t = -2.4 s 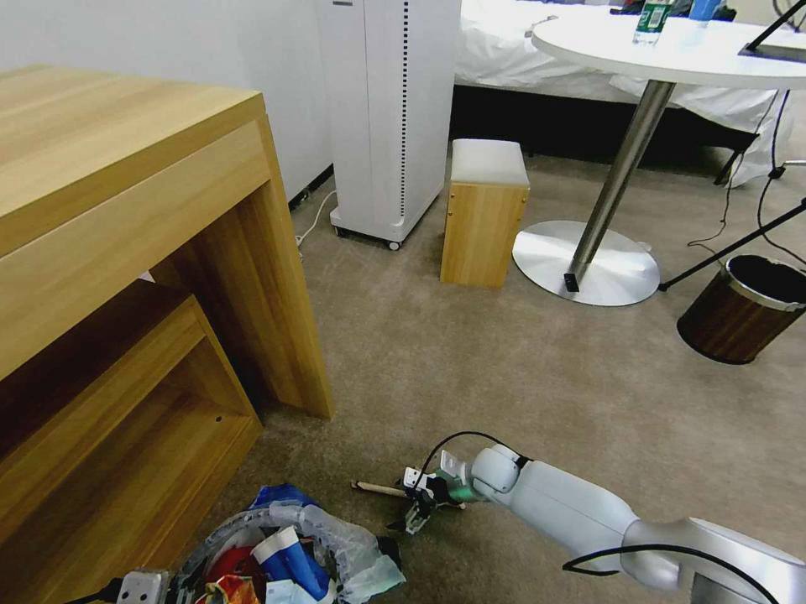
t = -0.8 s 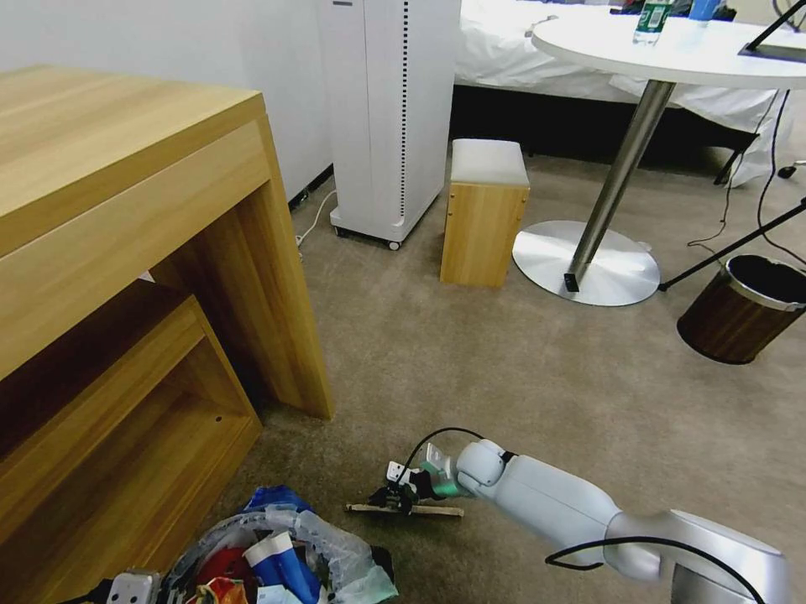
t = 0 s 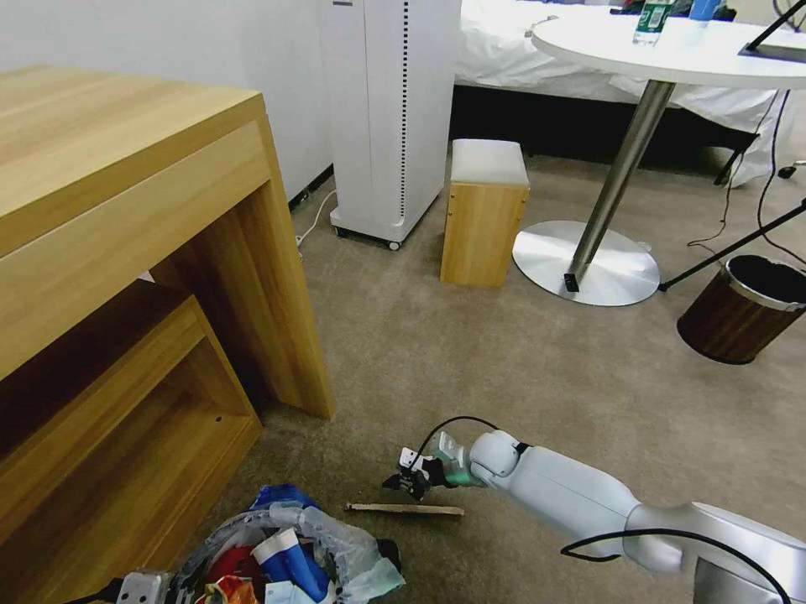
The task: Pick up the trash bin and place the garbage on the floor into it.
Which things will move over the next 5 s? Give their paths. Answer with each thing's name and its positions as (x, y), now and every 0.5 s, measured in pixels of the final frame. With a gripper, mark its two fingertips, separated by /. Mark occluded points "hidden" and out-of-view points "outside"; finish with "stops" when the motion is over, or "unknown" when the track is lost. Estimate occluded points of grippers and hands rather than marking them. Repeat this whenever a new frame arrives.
trash bin with plastic liner: (280, 580) (282, 578) (283, 570) (289, 561) (293, 569) (293, 576) stops
robot's left gripper: (203, 566)/(203, 566) (206, 562)/(206, 562) (210, 554)/(210, 554) (212, 541)/(212, 541) (215, 552)/(216, 552) stops
robot's right gripper: (385, 485)/(385, 485) (394, 480)/(387, 501) (387, 482)/(375, 524) (379, 490)/(366, 534) (380, 494)/(367, 537) (377, 496)/(363, 539) (369, 503)/(362, 525) (367, 505)/(367, 505) (365, 503)/(365, 503) (377, 499)/(373, 512) (379, 493)/(367, 527)

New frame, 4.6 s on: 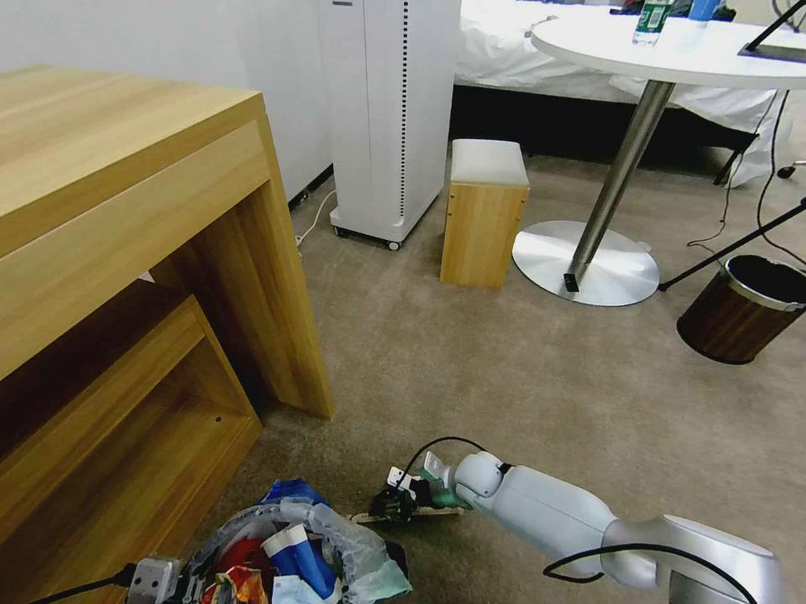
wooden stick: (405, 515) (403, 516) (401, 515) (399, 511) (400, 512) (401, 513) (402, 514) (403, 521) (405, 530) (403, 513) (392, 482)
trash bin with plastic liner: (288, 575) (288, 576) (288, 576) (288, 576) (288, 570) (288, 563) (288, 557) (287, 553) (286, 551) (282, 545) (276, 543)
robot's left gripper: (215, 554)/(215, 554) (213, 557)/(213, 557) (213, 558)/(213, 558) (214, 561)/(214, 561) (212, 565)/(213, 565) (207, 528)/(207, 528) (213, 531)/(213, 531) (212, 532)/(212, 532) (209, 530)/(209, 530) (206, 520)/(207, 520) (197, 514)/(197, 514)
robot's right gripper: (378, 496)/(372, 515) (380, 490)/(366, 529) (385, 488)/(371, 530) (387, 496)/(374, 539) (387, 501)/(373, 543) (385, 509)/(372, 546) (377, 520)/(369, 542) (375, 524)/(373, 530) (374, 526)/(374, 526) (376, 511)/(376, 511) (356, 464)/(356, 464)

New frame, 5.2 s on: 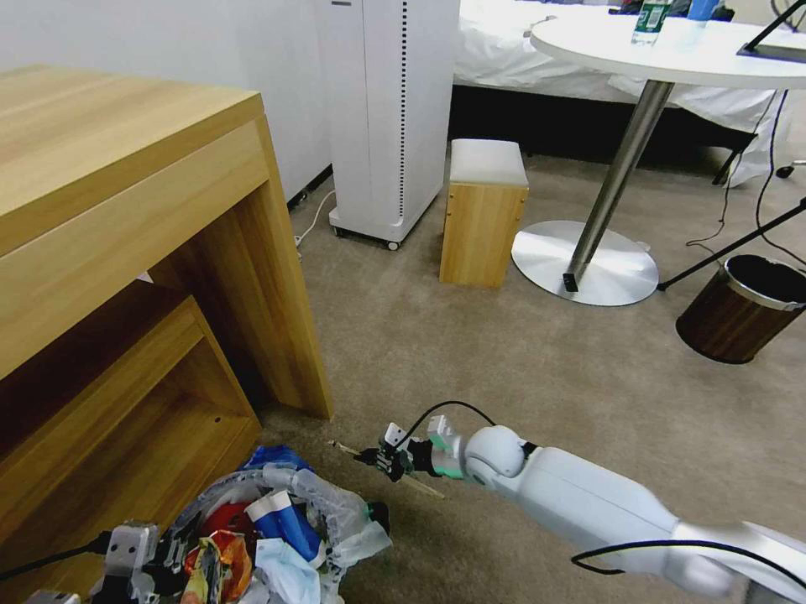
wooden stick: (387, 469) (356, 440) (317, 430) (295, 428) (283, 428) (237, 465) (169, 526) (172, 547) (159, 564) (160, 579) (167, 586)
trash bin with plastic liner: (273, 545) (269, 538) (263, 542) (257, 558) (251, 560) (250, 565) (252, 573) (250, 576) stops
robot's left gripper: (197, 518)/(197, 518) (192, 507)/(192, 507) (188, 520)/(188, 520) (181, 535)/(182, 535) (169, 551)/(169, 551) (173, 572)/(173, 572) (170, 575)/(170, 575) (166, 576)/(166, 576) (168, 578)/(168, 578) (164, 578)/(165, 578) (161, 579)/(162, 579)
robot's right gripper: (356, 458)/(356, 459) (331, 433)/(331, 434) (279, 417)/(279, 417) (265, 416)/(264, 416) (256, 415)/(256, 416) (172, 436)/(172, 436) (126, 516)/(126, 517) (126, 542)/(126, 543) (134, 539)/(129, 557) (151, 487)/(129, 549) (165, 450)/(134, 531)

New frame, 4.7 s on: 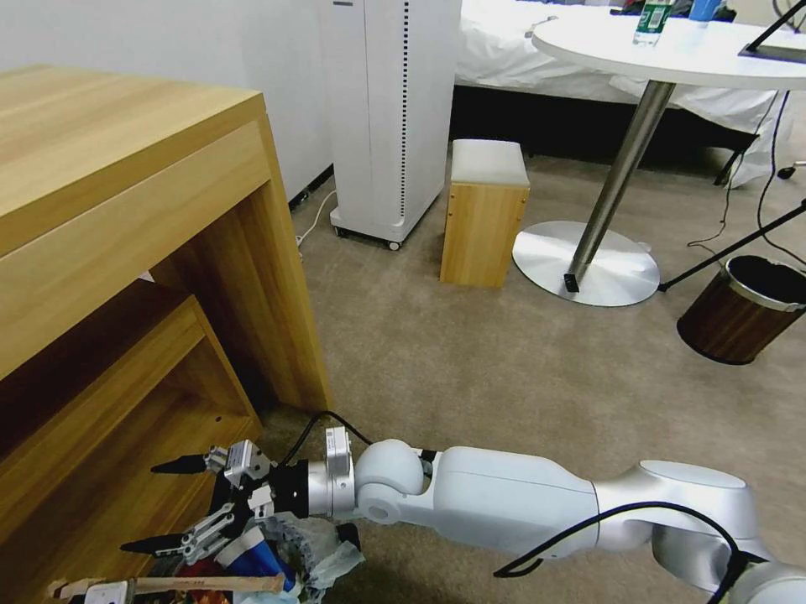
wooden stick: (167, 585) (167, 586) (173, 576) (189, 563) (205, 549) (221, 530) (216, 527) (219, 541) (235, 541) (251, 528) (254, 512)
trash bin with plastic liner: (248, 579) (248, 580) (251, 574) (263, 565) (276, 556) (286, 544) (278, 540) (284, 543) (302, 540) (316, 532) (319, 523)
robot's left gripper: (163, 579)/(163, 579) (164, 580)/(164, 580) (169, 571)/(169, 571) (187, 565)/(187, 565) (201, 544)/(201, 544) (217, 525)/(217, 525) (215, 540)/(216, 540) (210, 546)/(210, 546) (249, 549)/(250, 549) (253, 531)/(253, 531) (257, 519)/(257, 519)
robot's right gripper: (160, 470)/(131, 549) (171, 424)/(139, 501) (239, 383)/(214, 453) (328, 356)/(306, 421) (360, 342)/(337, 402) (396, 313)/(370, 363) (401, 311)/(373, 354) (394, 309)/(367, 350) (416, 311)/(388, 350) (431, 328)/(403, 365) (442, 333)/(414, 368)

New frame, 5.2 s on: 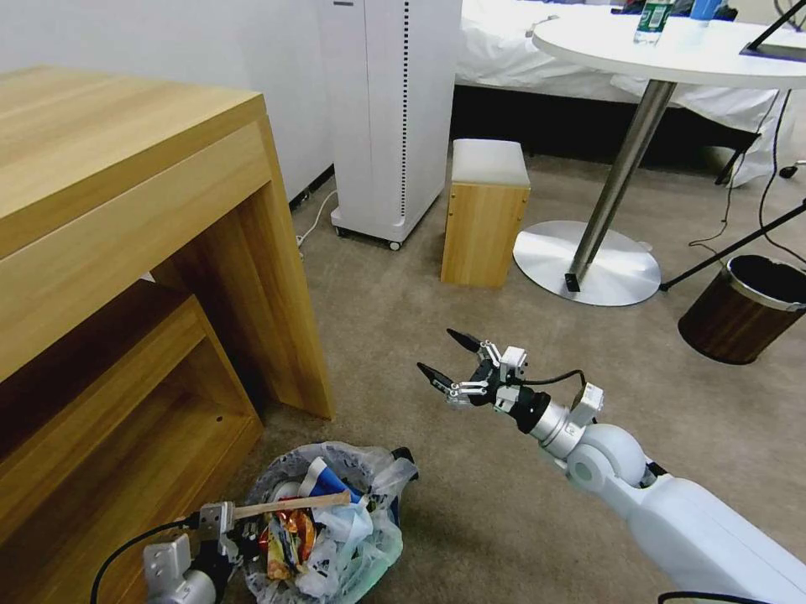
wooden stick: (262, 508) (267, 489) (261, 500) (259, 506) (251, 497) stops
trash bin with plastic liner: (325, 521) (327, 510) (320, 513) (319, 510) (314, 501) stops
robot's left gripper: (262, 515)/(262, 515) (267, 504)/(267, 504) (258, 514)/(259, 514) (237, 530)/(271, 527) (220, 542)/(279, 535) (207, 536)/(268, 530) (183, 560)/(250, 552) (187, 570)/(255, 560) (176, 532)/(247, 525) (178, 503)/(251, 501) (173, 445)/(248, 440)
robot's right gripper: (450, 332)/(421, 366) (462, 337)/(432, 369) (462, 346)/(432, 378) (440, 366)/(412, 402) (428, 378)/(402, 416) (420, 387)/(394, 426) (422, 378)/(395, 417) (433, 360)/(406, 396) (456, 350)/(427, 383) (475, 344)/(443, 374) (570, 335)/(518, 352)

